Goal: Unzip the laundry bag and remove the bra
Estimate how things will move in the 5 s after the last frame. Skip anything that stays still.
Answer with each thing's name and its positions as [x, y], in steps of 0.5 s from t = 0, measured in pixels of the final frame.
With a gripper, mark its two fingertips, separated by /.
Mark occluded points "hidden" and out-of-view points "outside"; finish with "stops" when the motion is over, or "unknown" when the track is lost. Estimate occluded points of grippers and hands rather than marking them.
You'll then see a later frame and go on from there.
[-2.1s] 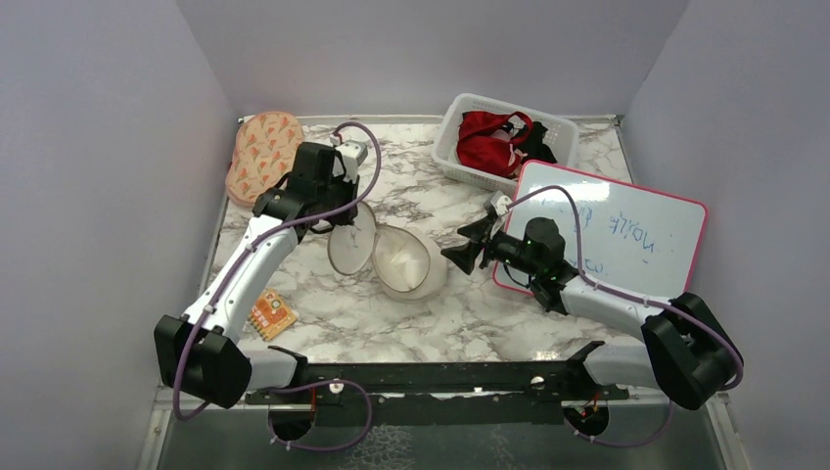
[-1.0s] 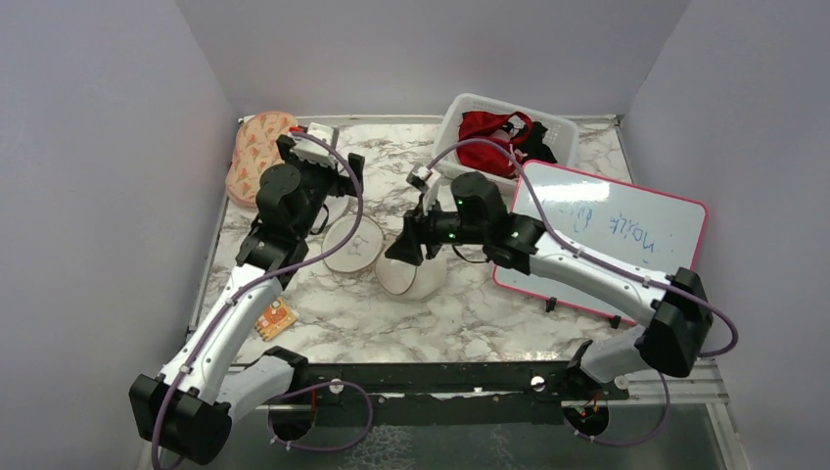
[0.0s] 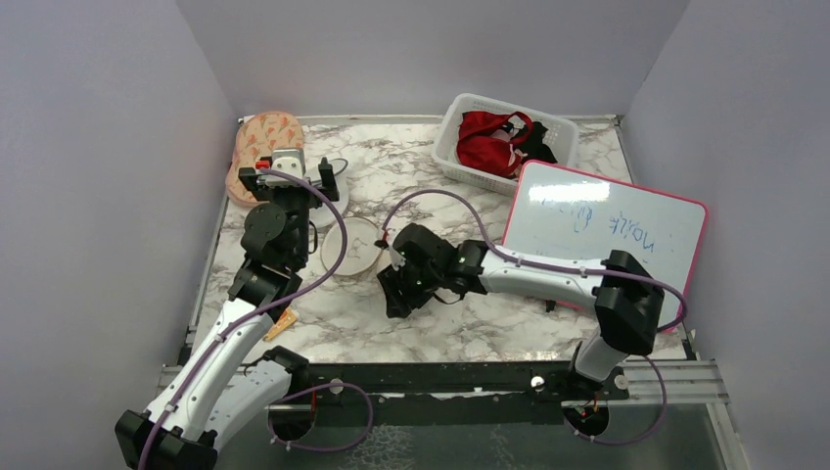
white satin bra: hidden hidden hidden hidden hidden hidden hidden [406, 260] [405, 257] [403, 244] [407, 206]
robot's right gripper: [388, 314]/[401, 302] [373, 265]/[384, 254] [387, 262]/[401, 247] [397, 261]/[406, 247] [399, 270]/[408, 254] [405, 265]/[414, 249] [408, 276]/[418, 256] [412, 261]/[413, 258] [408, 248]/[410, 245] [400, 233]/[402, 231] [413, 195]/[416, 193]

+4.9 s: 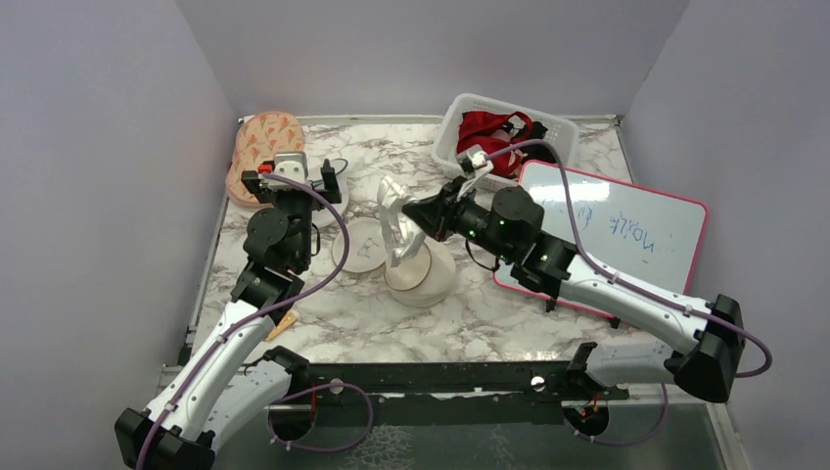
white satin bra: [398, 221] [443, 144] [484, 109] [511, 131] [500, 135] stops
robot's right gripper: [405, 206]/[408, 204] [459, 131]/[464, 130] [501, 80]/[506, 80] [518, 99]/[521, 99] [486, 132]/[502, 130] [493, 136]/[521, 133] [441, 164]/[466, 154] [401, 255]/[408, 248] [406, 280]/[414, 273] [398, 291]/[412, 278] [398, 302]/[415, 284]

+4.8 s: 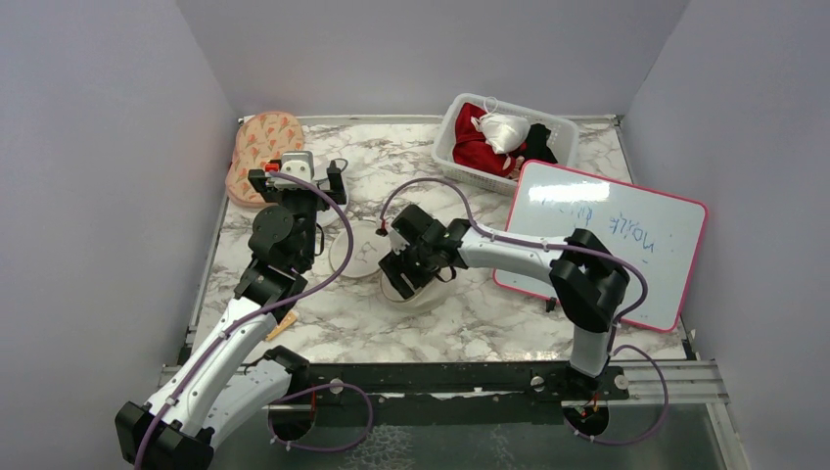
round cream mesh laundry bag: [390, 261] [389, 262] [392, 263] [398, 260] [405, 262] [406, 264] [405, 265] [403, 265] [401, 261] [405, 261] [411, 269]
robot's left gripper: [283, 161]/[333, 161] [283, 161]/[333, 161] [284, 161]/[333, 161] [284, 161]/[334, 161] [316, 206]/[357, 207] [374, 285]/[392, 280] [389, 279]/[405, 274] [401, 286]/[407, 285] stops
robot's right gripper: [397, 298]/[414, 282] [403, 296]/[417, 282] [412, 282]/[413, 281] [411, 268]/[413, 267] [424, 278]/[426, 277] [426, 275]/[428, 274] [421, 278]/[423, 277] [418, 281]/[420, 279] [415, 269]/[416, 267] [403, 292]/[404, 290] [390, 268]/[391, 267]

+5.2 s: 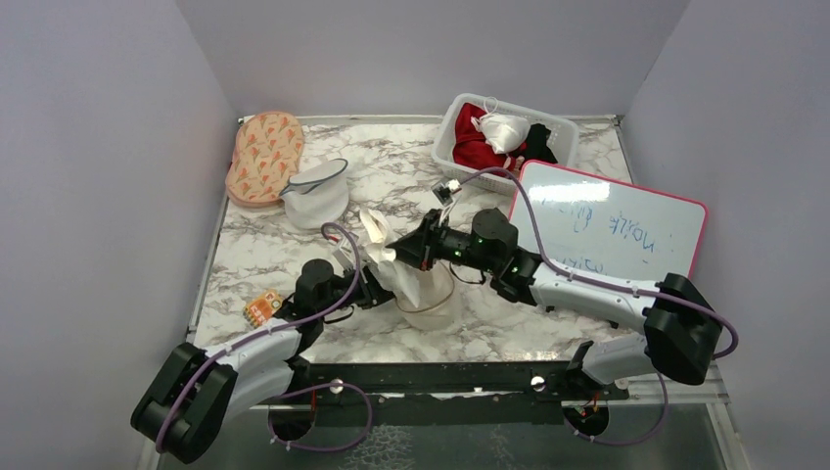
white satin bra: [502, 131] [502, 131] hidden [515, 132] [529, 134] [528, 134] hidden [528, 134] stops
off-white wide-band bra: [396, 260] [410, 175] [469, 99] [483, 112] [492, 130] [484, 132] stops
robot's left gripper: [403, 287]/[405, 287] [399, 285]/[403, 285] [380, 278]/[402, 276] [364, 268]/[392, 268] [354, 254]/[387, 254] [338, 254]/[371, 249] [338, 265]/[363, 260] [346, 272]/[358, 266] [348, 271]/[352, 267] [345, 250]/[347, 249] [358, 230]/[361, 230]
robot's right gripper: [384, 248]/[385, 247] [412, 158]/[414, 157] [468, 77]/[470, 77] [471, 117]/[473, 116] [479, 137]/[484, 135] [477, 136]/[503, 125] [459, 197]/[482, 184] [470, 231]/[487, 210] stops

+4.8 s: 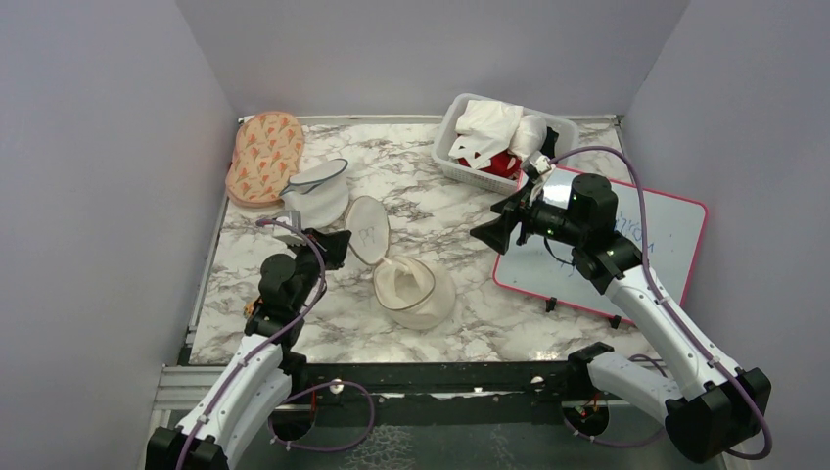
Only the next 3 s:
round cream mesh laundry bag: [402, 269] [412, 268] [418, 274] [416, 291] [416, 300] stops
robot's left gripper: [346, 230]/[348, 230] [370, 224]/[372, 226] [388, 240]/[389, 243] [403, 288]/[403, 292] [411, 298]/[404, 339] [390, 214]/[422, 246] [292, 147]/[340, 141]
robot's right gripper: [472, 229]/[491, 208] [471, 233]/[490, 213] [465, 241]/[480, 226] [467, 238]/[485, 222] [471, 236]/[490, 220] [473, 234]/[493, 217] [516, 198]/[555, 190]

